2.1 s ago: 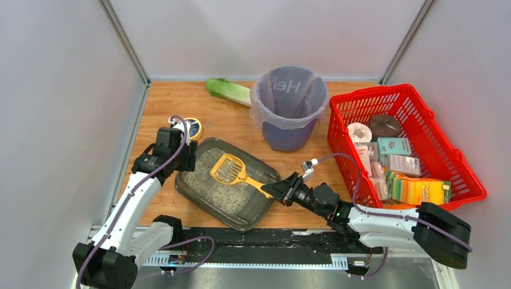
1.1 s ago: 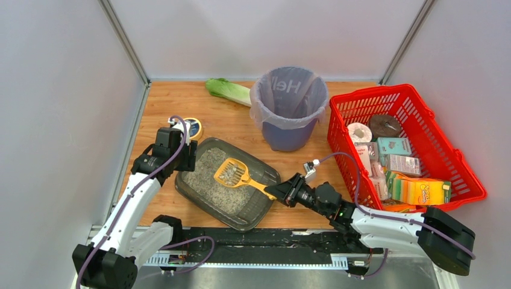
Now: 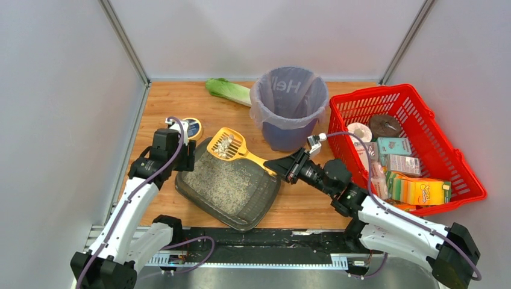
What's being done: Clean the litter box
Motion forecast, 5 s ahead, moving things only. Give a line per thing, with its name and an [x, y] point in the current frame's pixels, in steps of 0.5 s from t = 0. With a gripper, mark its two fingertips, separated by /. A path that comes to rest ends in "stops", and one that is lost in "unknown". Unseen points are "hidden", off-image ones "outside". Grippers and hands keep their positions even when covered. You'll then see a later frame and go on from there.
yellow slotted litter scoop: [237, 150] [249, 105] [289, 91] [303, 106] [298, 107] [297, 107] [294, 103] [292, 100] [298, 97] [302, 90] [272, 112]
robot's left gripper: [176, 159]/[192, 161] [181, 142]/[197, 144] [178, 145]/[195, 147] stops
robot's right gripper: [265, 163]/[265, 164] [282, 122]/[282, 124] [316, 109]/[316, 111] [323, 122]/[324, 124] [313, 124]/[316, 124] [310, 124]/[313, 123] [306, 127]/[309, 125] [302, 126]/[305, 123] [313, 123]/[317, 121] [318, 119]/[321, 118] [303, 135]/[305, 135]

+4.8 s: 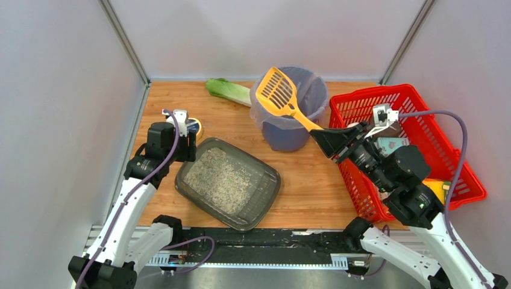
yellow slotted litter scoop: [285, 99] [246, 139] [232, 167] [233, 171] [223, 168] [213, 171] [216, 171] [218, 174] stops
robot's left gripper: [180, 146]/[196, 148] [178, 145]/[194, 147] [174, 145]/[191, 146] [174, 144]/[190, 146] [174, 144]/[190, 145] [174, 144]/[190, 145] [174, 144]/[190, 145] [174, 144]/[190, 145] [173, 144]/[190, 145] [170, 143]/[189, 144] [168, 141]/[188, 142]
robot's right gripper: [311, 130]/[313, 129] [274, 152]/[276, 152] [252, 174]/[255, 174] [253, 178]/[255, 179] [242, 175]/[244, 176] [231, 177]/[233, 178] [233, 179]/[237, 181] [231, 180]/[245, 178] [234, 173]/[250, 167] [266, 158]/[285, 154] [308, 141]/[329, 141]

